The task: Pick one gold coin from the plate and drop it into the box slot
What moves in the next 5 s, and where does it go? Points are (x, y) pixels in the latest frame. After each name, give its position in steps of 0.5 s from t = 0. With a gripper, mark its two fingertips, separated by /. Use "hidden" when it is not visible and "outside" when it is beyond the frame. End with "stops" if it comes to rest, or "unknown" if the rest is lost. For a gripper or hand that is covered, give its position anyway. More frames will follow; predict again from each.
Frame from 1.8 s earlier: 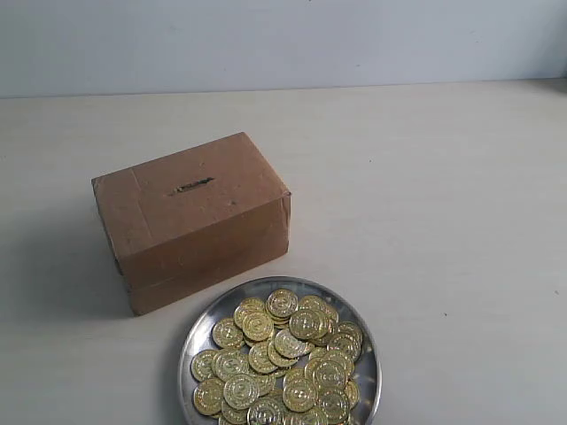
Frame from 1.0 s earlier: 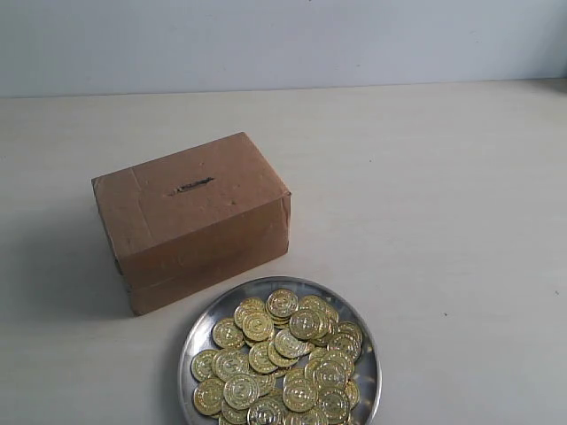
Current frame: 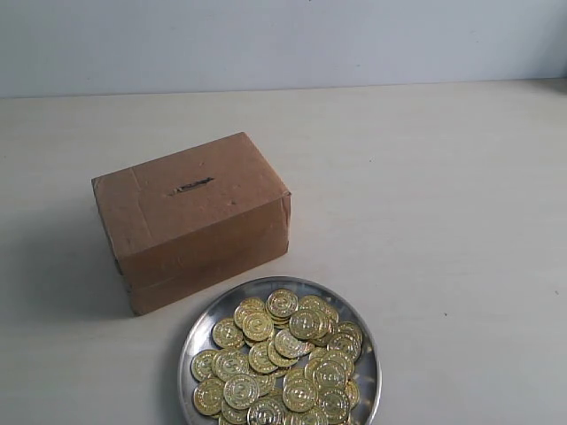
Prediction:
robot's right gripper: outside outside outside (416, 8)/(417, 8) outside (343, 130)/(343, 130) (309, 250)/(309, 249) (274, 303)/(274, 303) (269, 341)/(284, 316) (240, 411)/(252, 376) outside/(260, 392)

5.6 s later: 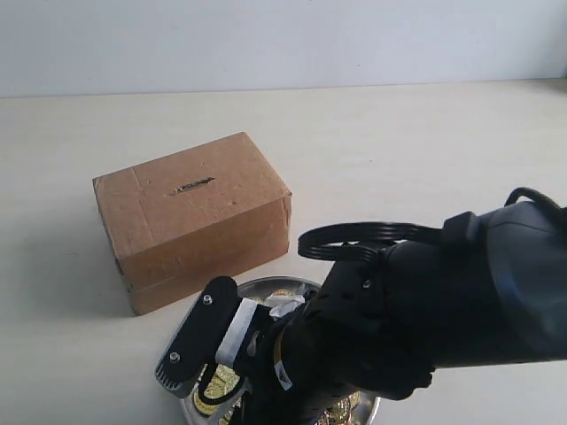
gold coin: hidden hidden hidden hidden hidden (260, 370) (252, 335) (252, 336) (246, 331) (242, 327) (236, 320)
robot's left gripper: outside outside outside outside outside outside outside outside outside outside (65, 190)/(91, 167)
robot's right gripper: outside/(266, 382) outside/(272, 387) outside/(271, 391) outside/(268, 398) outside/(265, 392) (252, 412)/(264, 358) (239, 378)/(253, 321) (237, 376)/(252, 319) (229, 370)/(245, 313) (225, 366)/(241, 309) (224, 366)/(241, 310)

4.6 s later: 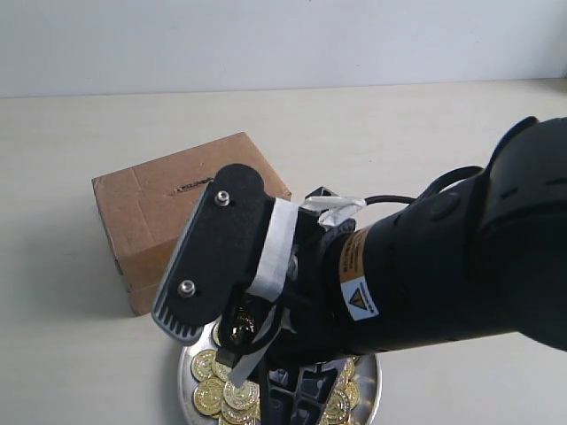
gold coin: (241, 326) (235, 318) (229, 311) (218, 297) (218, 297) hidden hidden hidden hidden (196, 201) (189, 176)
robot's left gripper: outside (77, 188)/(100, 166) (145, 287)/(163, 276) (181, 306)/(202, 277) (206, 312)/(223, 287) (229, 330)/(246, 309) (232, 324)/(243, 312) (236, 319)/(237, 319) (219, 267)/(220, 268) (179, 137)/(180, 138) (192, 183)/(192, 184)
robot's right gripper: (225, 366)/(241, 309) (224, 365)/(240, 309) (213, 353)/(231, 297) (198, 338)/(217, 281) (198, 338)/(217, 281) (199, 339)/(218, 282) (199, 339)/(218, 282) (194, 355)/(224, 268) (271, 335)/(275, 323) (321, 310)/(322, 310) (338, 299)/(338, 299)

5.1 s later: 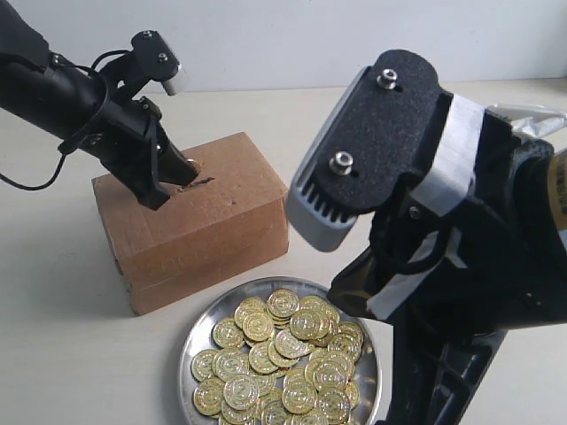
robot's left gripper: (197, 177)/(198, 178) (201, 185)/(201, 187) (199, 185)/(200, 186) (198, 176)/(205, 192) (195, 167)/(205, 189) (155, 64)/(157, 68) (24, 1)/(24, 2) outside outside outside outside
robot's right gripper: (338, 299)/(338, 299) (339, 300)/(339, 300) (339, 300)/(339, 300) (339, 300)/(339, 300) (339, 300)/(339, 300) (261, 231)/(262, 231) (301, 101)/(301, 100) outside outside stops

